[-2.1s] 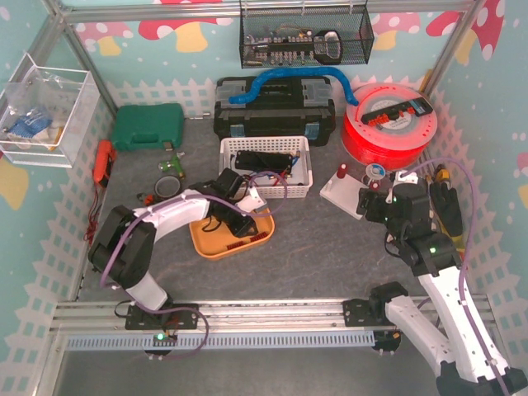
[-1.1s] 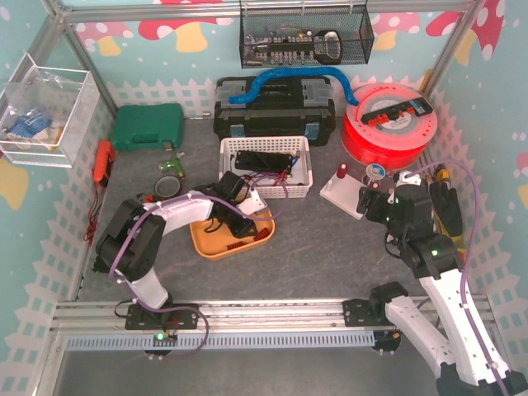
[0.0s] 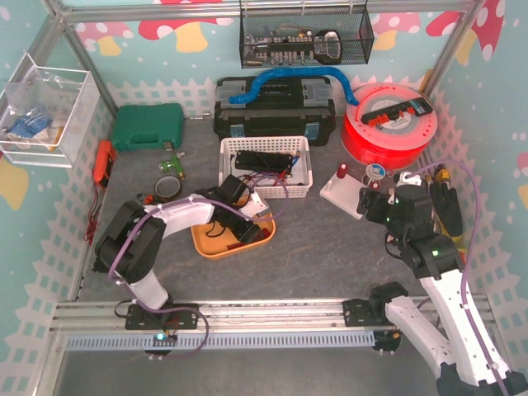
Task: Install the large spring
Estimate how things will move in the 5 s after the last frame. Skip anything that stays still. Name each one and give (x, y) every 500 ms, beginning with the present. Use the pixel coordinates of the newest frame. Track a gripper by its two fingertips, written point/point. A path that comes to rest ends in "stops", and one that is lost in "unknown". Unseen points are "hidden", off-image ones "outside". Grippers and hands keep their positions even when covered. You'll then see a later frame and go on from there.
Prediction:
large red spring: (262, 234) (259, 225) (257, 213) (264, 196) (279, 183) (286, 183) (287, 182) (298, 180) (328, 178) hidden hidden
robot's left gripper: (253, 229)/(262, 239) (251, 224)/(258, 233) (252, 222)/(256, 227) (255, 194)/(260, 200) (278, 184)/(283, 192) (283, 183)/(287, 191) (284, 181)/(288, 189) (278, 173)/(288, 189) (252, 162)/(275, 182) (244, 160)/(270, 179) (244, 162)/(269, 180)
robot's right gripper: (362, 189)/(393, 198) (364, 189)/(395, 198) (355, 190)/(384, 197) (322, 182)/(341, 185) (296, 164)/(307, 167) (285, 171)/(292, 172) (285, 175)/(290, 176) (289, 174)/(293, 174) (332, 178)/(340, 179) (361, 196)/(369, 198) (363, 197)/(371, 199)

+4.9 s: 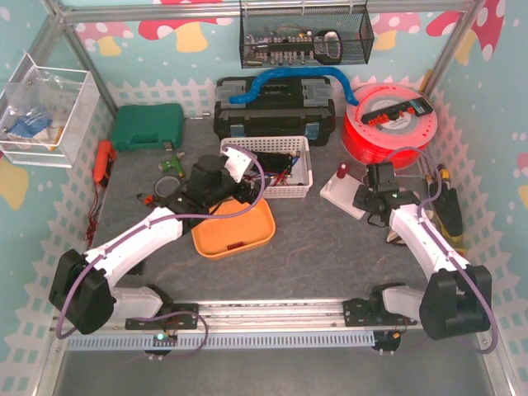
slimmer red spring: (235, 245) (235, 245) (235, 245) (235, 245) (235, 245) (235, 245) (235, 245) (235, 245) hidden hidden (239, 211)
robot's left gripper: (244, 162)/(269, 180) (244, 162)/(269, 181) (244, 163)/(269, 182) (235, 172)/(258, 194) (229, 205)/(240, 224) (228, 221)/(236, 238) (228, 228)/(236, 245) (230, 229)/(238, 247) (226, 223)/(233, 239) (225, 232)/(230, 241) (233, 213)/(238, 220)
robot's right gripper: (363, 197)/(371, 200) (362, 196)/(370, 198) (356, 199)/(367, 203) (355, 192)/(373, 199) (348, 182)/(374, 191) (343, 179)/(371, 188) (339, 182)/(367, 189) (339, 184)/(366, 192) (337, 185)/(364, 193) (337, 184)/(364, 192) (332, 174)/(357, 180)

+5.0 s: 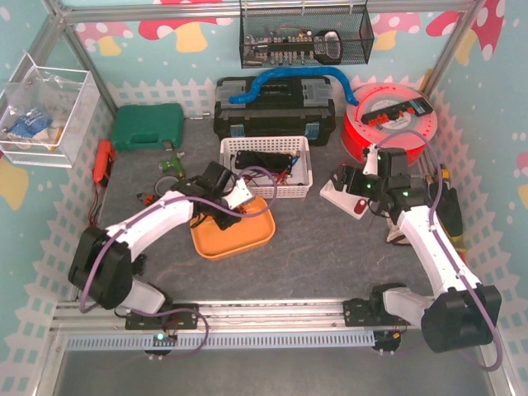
slimmer red spring: (239, 211) (259, 179) (273, 177) (276, 177) (291, 170) hidden hidden hidden hidden hidden hidden
robot's left gripper: (234, 212)/(239, 219) (256, 180)/(261, 187) (272, 177)/(277, 185) (273, 178)/(278, 186) (264, 166)/(283, 190) (246, 156)/(270, 176) (236, 158)/(263, 176) stops
robot's right gripper: (332, 174)/(357, 180) (299, 159)/(315, 159) (275, 169)/(286, 168) (275, 176)/(278, 176) (299, 164)/(305, 163) (331, 172)/(339, 172) (329, 171)/(337, 171) (329, 173)/(336, 173) (328, 173)/(335, 172) (329, 171)/(336, 171) (329, 178)/(336, 178)

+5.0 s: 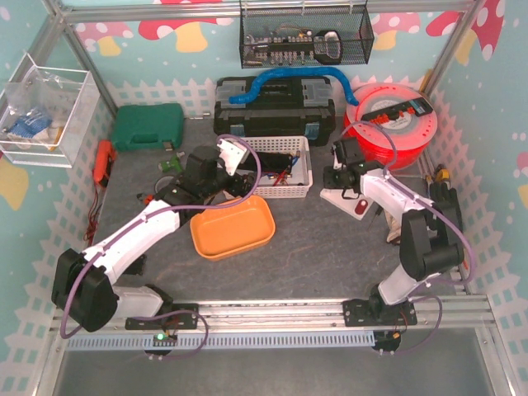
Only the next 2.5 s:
robot's left gripper: (234, 157)/(260, 175) (232, 156)/(259, 172) (191, 152)/(224, 157) (158, 184)/(190, 180) (174, 177)/(204, 178) (157, 176)/(187, 174)
robot's right gripper: (328, 179)/(336, 179) (324, 180)/(343, 180) (340, 163)/(373, 163) (360, 186)/(394, 185) (357, 192)/(389, 192) (360, 177)/(391, 178)

